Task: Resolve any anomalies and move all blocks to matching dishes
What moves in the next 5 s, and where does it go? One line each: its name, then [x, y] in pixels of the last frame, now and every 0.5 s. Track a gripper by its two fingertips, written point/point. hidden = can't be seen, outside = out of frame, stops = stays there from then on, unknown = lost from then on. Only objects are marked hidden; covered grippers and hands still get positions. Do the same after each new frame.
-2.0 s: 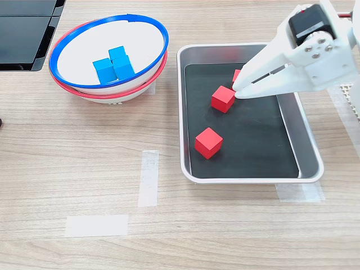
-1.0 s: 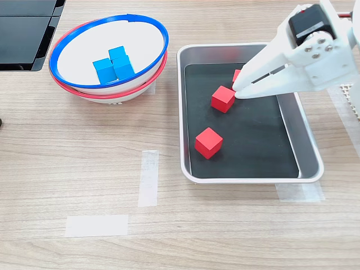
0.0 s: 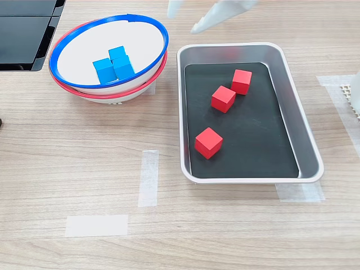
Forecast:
blue-rimmed white bowl: [109, 55] [106, 53] [103, 50] [99, 46] [96, 41] [87, 41] [67, 70] [86, 152] [95, 176] [97, 178] [97, 178]
blue cube: [105, 71] [101, 69] [97, 67] [92, 66] [88, 65] [74, 69] [49, 104] [75, 184] [82, 206] stops
blue cube: [118, 56] [115, 54] [109, 51] [101, 48] [94, 45] [80, 48] [55, 79] [74, 158] [81, 179] stops
blue cube: [123, 68] [120, 66] [116, 63] [112, 60] [107, 57] [97, 59] [77, 90] [98, 164] [105, 187] stops
gripper: [178, 31]/[182, 20] [153, 48]/[154, 40] [144, 67]/[144, 59] [139, 67]/[139, 66] [135, 33]/[135, 33] [136, 12]/[136, 12] [115, 45]/[115, 44] [135, 128]/[135, 128] [141, 144]/[141, 144] [164, 121]/[160, 112] [199, 106]/[189, 94]

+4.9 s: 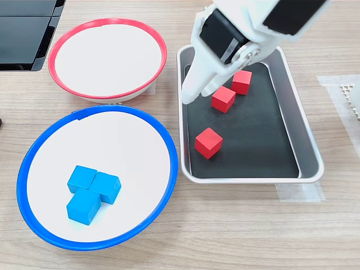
red cube: [209, 143] [209, 143] [209, 133] [142, 89] [102, 68] [101, 76] [101, 76] [101, 76] [101, 76] [97, 73] [96, 72]
red cube: [223, 99] hidden hidden hidden [223, 99] [223, 99] [224, 100] [208, 85] [136, 59] [114, 72] [112, 76]
gripper: [197, 101]/[190, 91] [211, 135]/[197, 122] [210, 136]/[209, 135] [131, 57]/[131, 56] [120, 45]/[118, 28] [220, 64]/[211, 50] [222, 97]/[209, 84] [210, 95]/[209, 94] [126, 44]/[126, 41] [153, 31]/[154, 16] [251, 73]/[243, 55]

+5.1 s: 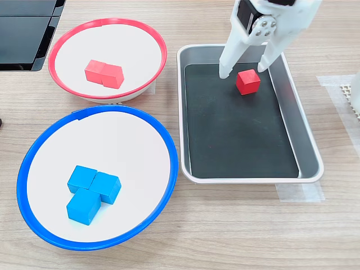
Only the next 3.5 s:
red cube: [96, 72] [96, 72] [96, 72] [92, 78] stops
red cube: [248, 82] [238, 84] [140, 26] [106, 65] stops
gripper: [247, 77]/[238, 60] [237, 90]/[236, 88] [131, 34]/[132, 33] [103, 38]/[104, 34] [203, 70]/[203, 70] [229, 88]/[229, 88] [231, 83]/[231, 83] [231, 83]/[231, 83]

